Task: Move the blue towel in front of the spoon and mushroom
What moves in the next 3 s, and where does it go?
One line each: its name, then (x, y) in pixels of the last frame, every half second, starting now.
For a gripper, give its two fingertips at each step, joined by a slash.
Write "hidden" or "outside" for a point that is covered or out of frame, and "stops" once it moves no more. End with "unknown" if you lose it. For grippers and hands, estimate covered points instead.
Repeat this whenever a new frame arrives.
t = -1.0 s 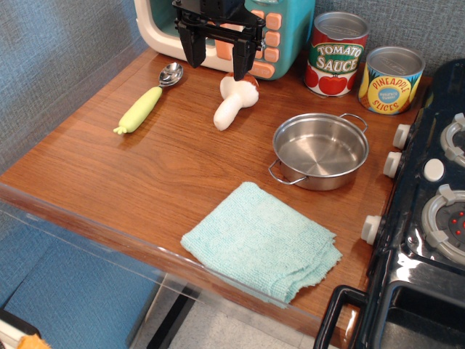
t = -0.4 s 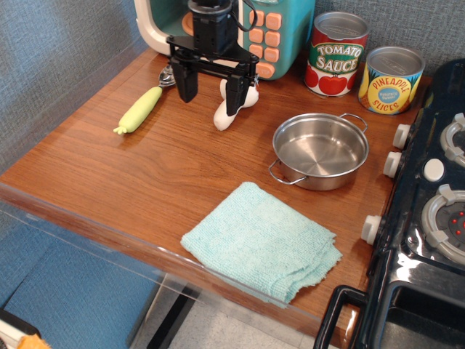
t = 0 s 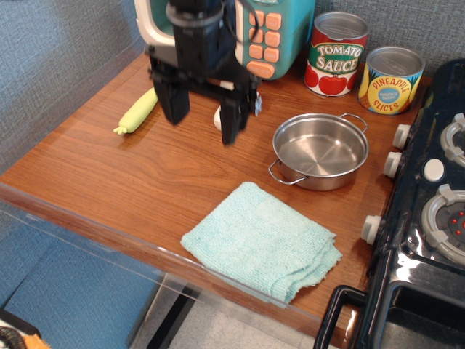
light blue towel: (261, 244) (261, 244) (264, 246) (193, 219) (134, 195) (125, 187) (124, 185)
black robot gripper: (176, 124)/(227, 144) (204, 218)/(256, 249) (217, 251)/(264, 281) (145, 231)/(197, 248) (87, 212)/(140, 220) (86, 187)/(138, 199) (90, 158)/(140, 173)

